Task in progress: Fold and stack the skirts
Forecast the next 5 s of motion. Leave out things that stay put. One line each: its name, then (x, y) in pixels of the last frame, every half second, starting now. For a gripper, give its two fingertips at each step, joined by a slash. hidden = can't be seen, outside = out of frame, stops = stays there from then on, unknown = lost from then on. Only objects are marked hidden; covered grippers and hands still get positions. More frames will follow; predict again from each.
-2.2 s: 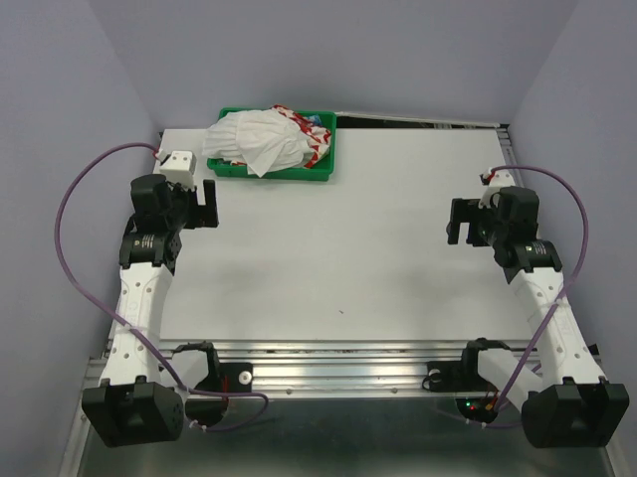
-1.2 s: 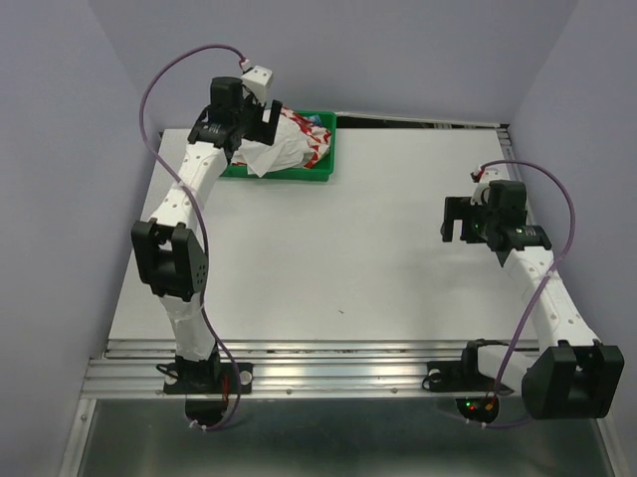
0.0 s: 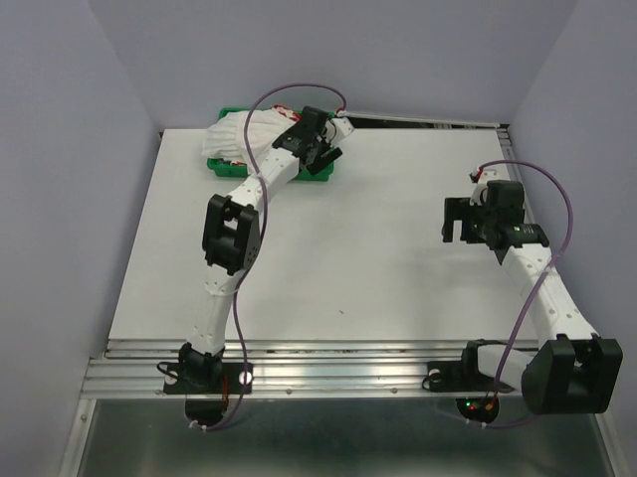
white pleated skirt: (259, 140) (263, 141) (268, 142) (286, 170) (304, 232) (294, 264) (289, 263) (287, 262) (287, 260) (299, 241) (322, 206)
robot's left gripper: (298, 140)/(315, 163) (295, 145)/(299, 151) (295, 130)/(295, 130) (260, 58)/(260, 58) (279, 178)/(279, 178) (273, 196)/(273, 196) (246, 193)/(246, 193) (245, 195)/(245, 195) (245, 194)/(245, 194) (244, 191)/(244, 191) (243, 169)/(243, 169)
robot's right gripper: (443, 230)/(478, 229) (444, 230)/(480, 229) (444, 230)/(480, 228) (434, 203)/(467, 195) (413, 228)/(436, 212) (351, 257)/(363, 241) (280, 281)/(289, 261) (259, 284)/(269, 264) (262, 276)/(269, 264) (294, 240)/(294, 240) (367, 171)/(368, 171)

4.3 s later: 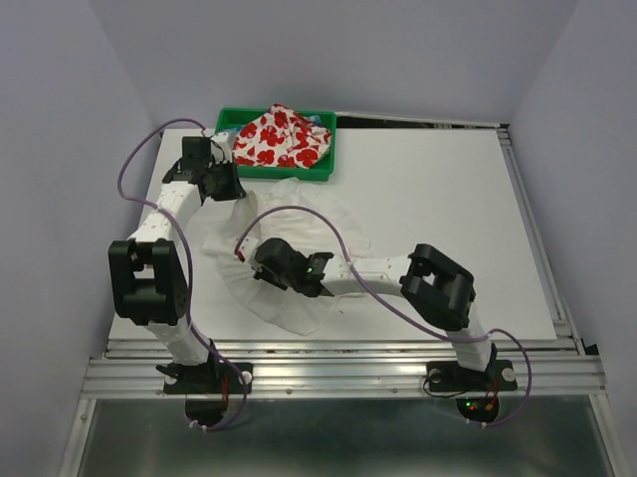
white pleated skirt: (288, 257) (311, 222) (334, 187) (379, 142) (391, 126) (394, 143) (394, 165) (392, 172) (386, 198) (382, 219) (381, 229)
robot's left gripper: (245, 194)/(245, 194) (240, 181)/(240, 181) (266, 156)/(266, 156) (325, 104)/(325, 104) (347, 79)/(347, 79) (348, 131)/(348, 131) (338, 163)/(338, 163) (333, 169)/(333, 169) (319, 214)/(319, 214) (304, 234)/(302, 249) (299, 214)/(304, 240)
robot's right gripper: (275, 267)/(275, 267) (338, 189)/(338, 189) (394, 143)/(394, 143) (459, 86)/(459, 86) (472, 69)/(472, 69) (457, 142)/(457, 141) (448, 169)/(448, 168) (449, 171)/(449, 171) (432, 223)/(433, 222) (418, 286)/(418, 273) (430, 249)/(441, 214)

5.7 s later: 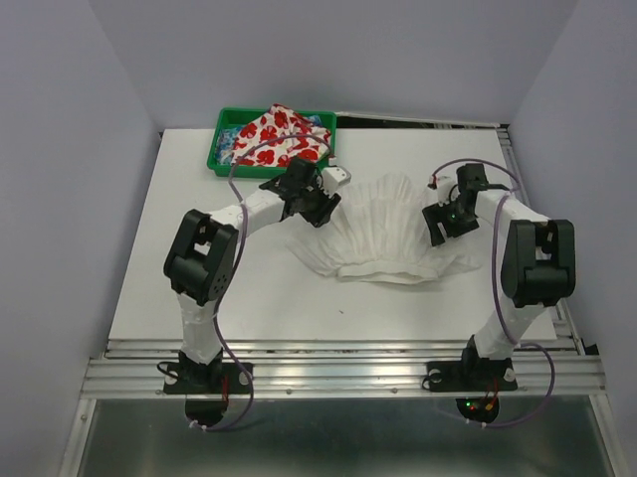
white pleated skirt: (381, 233) (389, 238) (392, 246) (390, 245) (389, 242) (388, 239) (387, 236) (387, 236) (388, 237) (388, 240) (383, 246)
robot's left gripper: (321, 211)/(330, 221) (325, 237)/(329, 246) (354, 285)/(356, 299) (317, 264)/(319, 284) (321, 256)/(319, 280) (322, 268)/(322, 268) (314, 272)/(314, 274) (316, 281)/(308, 313) (324, 265)/(322, 293) (322, 262)/(322, 263) (312, 260)/(312, 260)
robot's right gripper: (433, 244)/(455, 235) (438, 236)/(460, 227) (430, 198)/(454, 187) (408, 253)/(417, 229) (417, 311)/(418, 287) (419, 290)/(420, 288) (411, 283)/(411, 282) (411, 289)/(411, 288) (411, 291)/(412, 290) (413, 292)/(414, 291) (407, 292)/(407, 291)

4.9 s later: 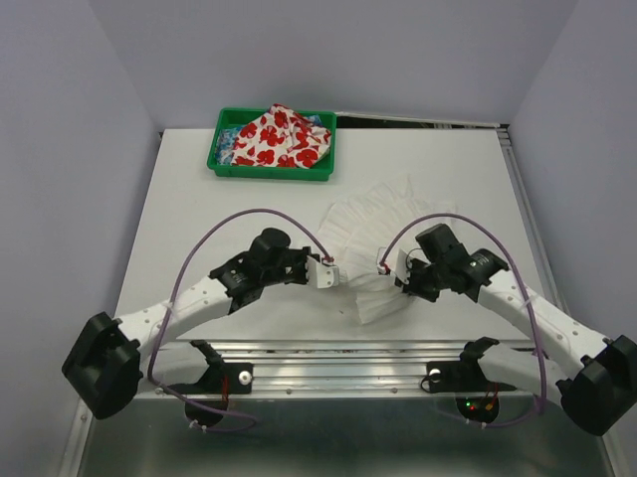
white pleated skirt: (384, 244) (379, 252) (380, 240) (382, 234) (382, 232) (382, 230) (382, 230) (388, 234) (384, 241) (376, 244) (372, 247)
robot's left gripper: (315, 259)/(315, 259) (323, 225)/(323, 225) (341, 193)/(341, 193) (361, 175)/(361, 175) (371, 183)/(371, 183) (364, 149)/(373, 172) (333, 177)/(347, 197) (335, 210)/(346, 230) (342, 235)/(348, 266) (366, 282)/(369, 313) (374, 293)/(374, 310)
robot's right gripper: (409, 292)/(409, 291) (407, 283)/(407, 282) (420, 259)/(420, 258) (433, 247)/(434, 246) (435, 254)/(435, 254) (433, 253)/(440, 247) (434, 226)/(448, 221) (427, 252)/(428, 252) (392, 269)/(404, 283) (412, 216)/(426, 222) (377, 228)/(387, 229)

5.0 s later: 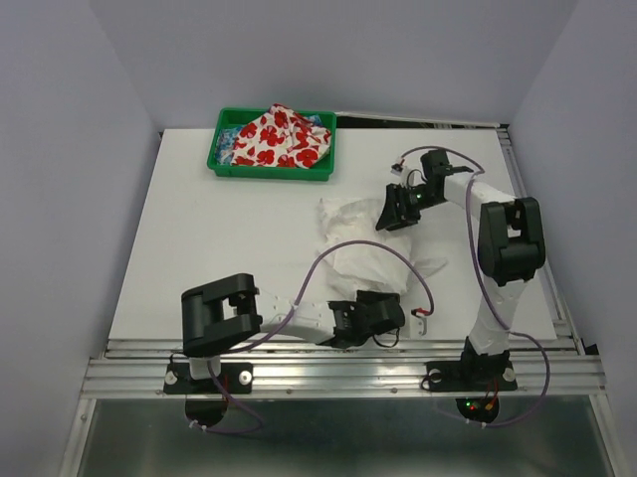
white pleated skirt: (372, 246) (369, 257) (372, 284) (372, 284) (365, 281) (361, 281) (355, 277) stops
robot's left gripper: (374, 293)/(374, 310) (379, 305)/(379, 305) (374, 292)/(374, 292) (374, 301)/(374, 301) (371, 263)/(371, 263) (354, 254)/(354, 254) (347, 249)/(347, 249) (346, 248)/(346, 249) (348, 214)/(355, 235) (337, 215)/(352, 237) (335, 265)/(345, 264)
robot's right gripper: (377, 228)/(387, 229) (369, 253)/(375, 251) (369, 264)/(373, 261) (353, 215)/(357, 211) (352, 253)/(353, 251) (353, 258)/(354, 257) (353, 259)/(354, 258) (355, 233)/(363, 227) (392, 208)/(402, 206) (373, 229)/(379, 231) (362, 274)/(369, 277)

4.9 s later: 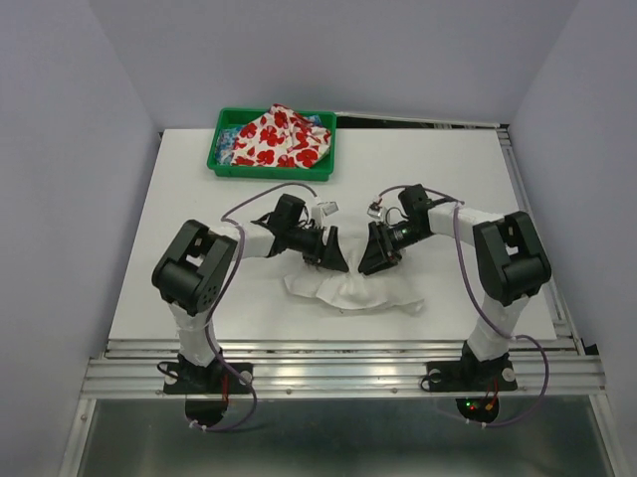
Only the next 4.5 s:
white pleated skirt: (353, 277) (359, 261) (360, 255) (366, 251) (417, 206) (438, 171) (445, 156) stops
robot's left gripper: (337, 266)/(348, 268) (332, 243)/(348, 246) (257, 164)/(288, 175) (241, 194)/(273, 203) (244, 201)/(274, 209) (242, 201)/(271, 210) (244, 204)/(272, 214) (241, 193)/(270, 204) (231, 183)/(262, 195) (225, 218)/(256, 233)
robot's right gripper: (358, 269)/(364, 272) (371, 251)/(381, 251) (370, 233)/(395, 224) (357, 254)/(380, 244) (410, 214)/(434, 209) (439, 175)/(463, 170) (441, 163)/(468, 155) (448, 135)/(478, 129) (461, 123)/(497, 111) (439, 240)/(469, 233)

